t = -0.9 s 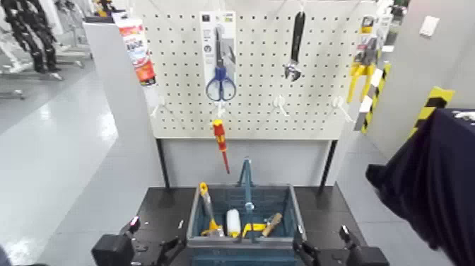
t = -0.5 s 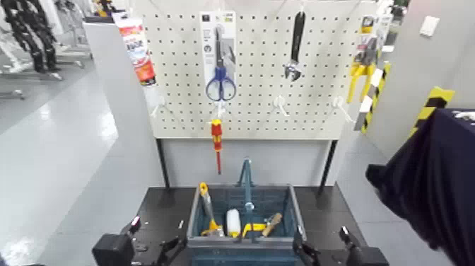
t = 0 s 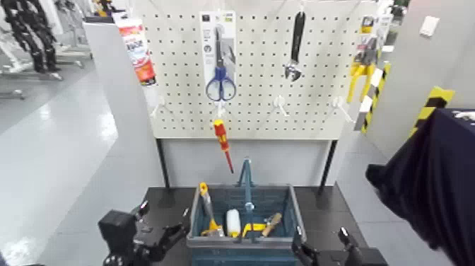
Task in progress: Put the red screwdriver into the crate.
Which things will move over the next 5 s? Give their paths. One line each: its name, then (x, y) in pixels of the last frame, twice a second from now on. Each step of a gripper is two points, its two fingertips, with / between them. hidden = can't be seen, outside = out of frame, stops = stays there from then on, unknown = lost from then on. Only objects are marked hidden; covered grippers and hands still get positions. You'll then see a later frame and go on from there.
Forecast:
robot's left gripper: (149, 207)/(188, 214) (156, 190)/(192, 198) (171, 171)/(203, 181) (184, 152)/(213, 164) (193, 140)/(220, 153) (203, 131)/(228, 146) (212, 128)/(231, 139) (224, 130)/(230, 134) (222, 131)/(228, 134) (221, 126)/(227, 129) (218, 123)/(224, 126)
robot's right gripper: (297, 234)/(341, 233) (296, 234)/(339, 234) (294, 234)/(338, 233) (293, 233)/(336, 232) (292, 232)/(335, 232) (291, 231)/(334, 230) stops

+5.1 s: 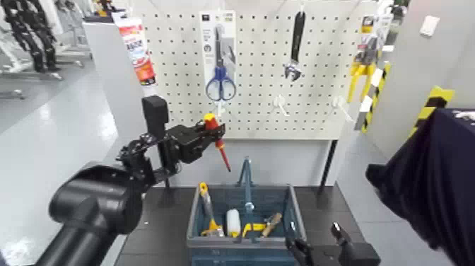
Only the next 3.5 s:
red screwdriver: (216, 139) (212, 151) (214, 172) (219, 193) (229, 207) (246, 237) (249, 248) (249, 248)
robot's left gripper: (216, 124)/(223, 127) (212, 135)/(219, 138) (211, 156)/(218, 158) (214, 178)/(221, 178) (224, 191)/(232, 191) (207, 189)/(231, 187) (187, 175)/(218, 177) (167, 177)/(204, 184)

